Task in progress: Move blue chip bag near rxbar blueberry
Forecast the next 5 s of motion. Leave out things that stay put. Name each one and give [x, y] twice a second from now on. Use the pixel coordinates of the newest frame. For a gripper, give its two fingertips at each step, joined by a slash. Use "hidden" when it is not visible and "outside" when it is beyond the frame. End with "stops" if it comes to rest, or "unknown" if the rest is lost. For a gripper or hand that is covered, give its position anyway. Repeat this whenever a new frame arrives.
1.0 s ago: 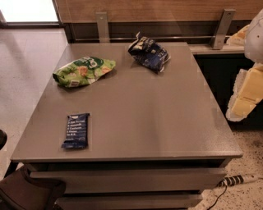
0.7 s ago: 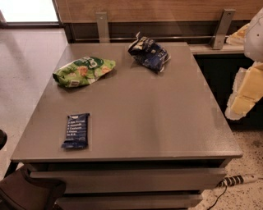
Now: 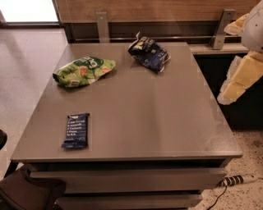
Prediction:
blue chip bag: [149, 53] [149, 53] [149, 53] [149, 53] [149, 53] [149, 53] [149, 53] [147, 52] [142, 50] [140, 50] [138, 49]
robot gripper: [220, 101]/[224, 30] [202, 85]/[215, 25] [183, 70]/[205, 19] [171, 59]/[198, 16] [168, 60]/[195, 20] [162, 62]/[188, 28] [155, 67]/[179, 38] [148, 68]/[169, 46] [142, 62]/[157, 48] [143, 60]/[154, 50] [142, 59]/[154, 50]

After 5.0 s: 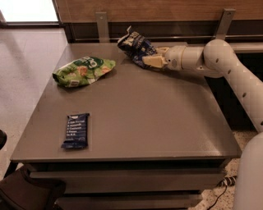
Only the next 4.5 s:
blue chip bag: [138, 49] [138, 48] [146, 41] [159, 36] [162, 44] [158, 57] [149, 77] [139, 96] [136, 103] [150, 113]
robot gripper: [142, 59]/[154, 50] [143, 58]/[155, 49] [153, 52]/[164, 42] [166, 48]/[178, 38] [172, 56]/[184, 43] [170, 70]/[183, 54] [162, 90]/[174, 73] [154, 111]/[166, 91] [150, 117]/[163, 98] [149, 125]/[160, 89]

